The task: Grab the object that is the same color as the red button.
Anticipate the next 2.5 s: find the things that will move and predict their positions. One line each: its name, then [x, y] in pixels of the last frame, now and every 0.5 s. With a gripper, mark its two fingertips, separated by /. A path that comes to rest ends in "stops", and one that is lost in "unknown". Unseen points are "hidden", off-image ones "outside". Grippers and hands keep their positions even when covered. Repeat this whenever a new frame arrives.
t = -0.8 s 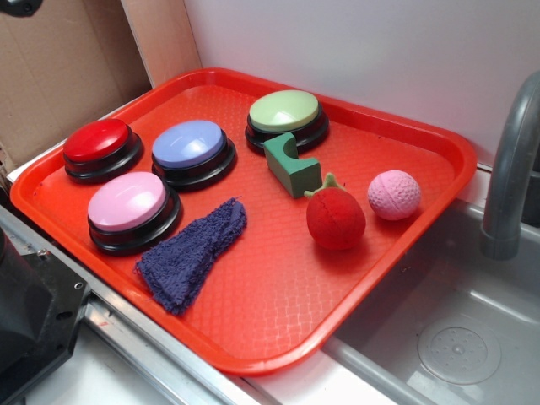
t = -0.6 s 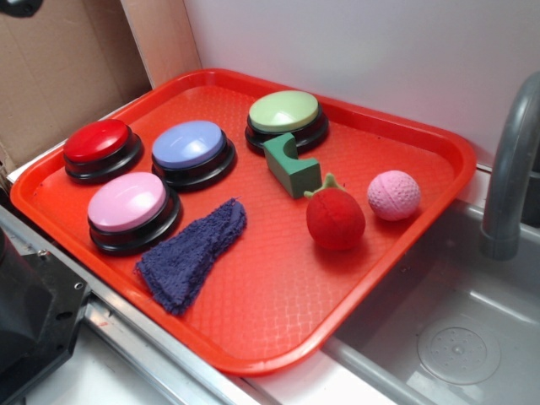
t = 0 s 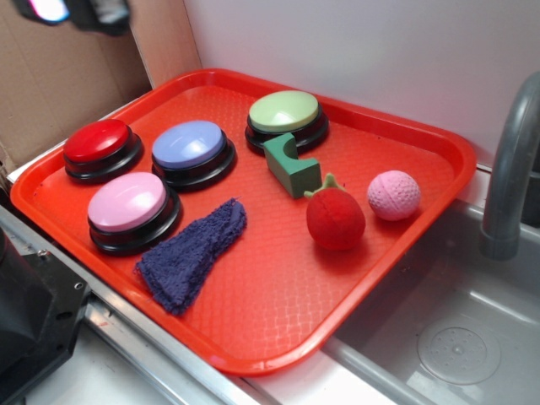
red plush tomato: [335, 216] [335, 216] [335, 216] [333, 217] [330, 217] [305, 185]
robot's right gripper: [75, 32]/[123, 37] [219, 109]/[293, 114] [294, 182]/[370, 192] [302, 213]/[373, 225] [313, 227]/[366, 240] [303, 190]/[341, 208]

